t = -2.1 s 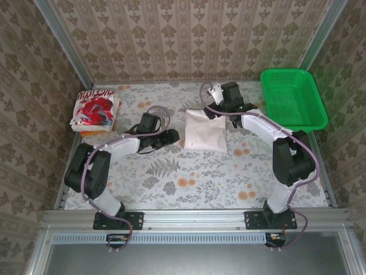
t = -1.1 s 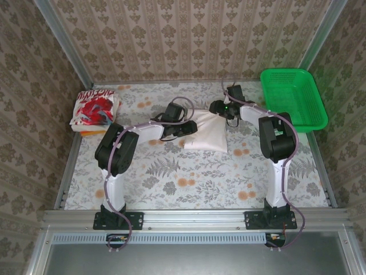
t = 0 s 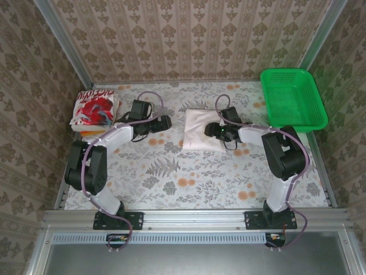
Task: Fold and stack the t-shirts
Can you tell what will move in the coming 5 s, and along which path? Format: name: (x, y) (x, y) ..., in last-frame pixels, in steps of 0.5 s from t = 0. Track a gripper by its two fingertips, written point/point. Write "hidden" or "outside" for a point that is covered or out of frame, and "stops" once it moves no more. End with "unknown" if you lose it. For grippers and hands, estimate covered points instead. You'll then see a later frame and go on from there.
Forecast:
folded white t-shirt: (204, 130) (192, 130) (191, 130) (191, 130) (192, 130) (193, 130) (178, 129) (145, 119) (112, 103) (99, 94) (94, 99)
robot's left gripper: (152, 128)/(168, 124) (164, 133)/(179, 129) (175, 131)/(187, 128) (173, 129)/(187, 127) (174, 132)/(188, 131) (186, 130)/(187, 130) (173, 131)/(174, 131) (136, 119)/(138, 119) (108, 101)/(109, 102) (88, 90)/(90, 90) (83, 95)/(84, 96)
robot's right gripper: (207, 132)/(217, 135) (196, 129)/(209, 132) (200, 127)/(213, 129) (202, 128)/(211, 130) (201, 129)/(210, 131) (201, 128)/(210, 130) (196, 125)/(212, 126) (172, 137)/(183, 127) (163, 136)/(172, 122) stops

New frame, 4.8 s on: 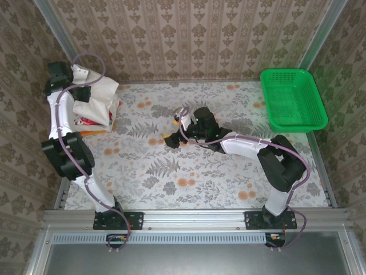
folded white t-shirt: (95, 96) (91, 104) (89, 106) stops
robot's left gripper: (84, 92)/(86, 93) (80, 100)/(82, 100) (70, 102)/(86, 102) (67, 87)/(89, 86) (75, 104)/(93, 98) (77, 98)/(95, 91) (85, 99)/(103, 93) (94, 105)/(110, 98) (98, 106)/(118, 102) (106, 141)/(127, 140) (105, 135)/(125, 135)
robot's right gripper: (163, 137)/(174, 123) (164, 137)/(174, 124) (164, 138)/(175, 125) (164, 139)/(175, 125) (165, 140)/(176, 127) (166, 141)/(176, 127) (166, 141)/(176, 127) (166, 141)/(176, 127) (179, 132)/(193, 119) (230, 123)/(251, 118) (245, 126)/(265, 125)

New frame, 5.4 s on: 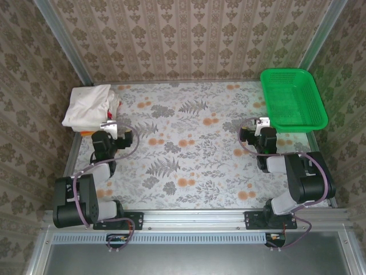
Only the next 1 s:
robot's left gripper: (107, 130)/(127, 131) (114, 133)/(133, 134) (112, 132)/(131, 132)

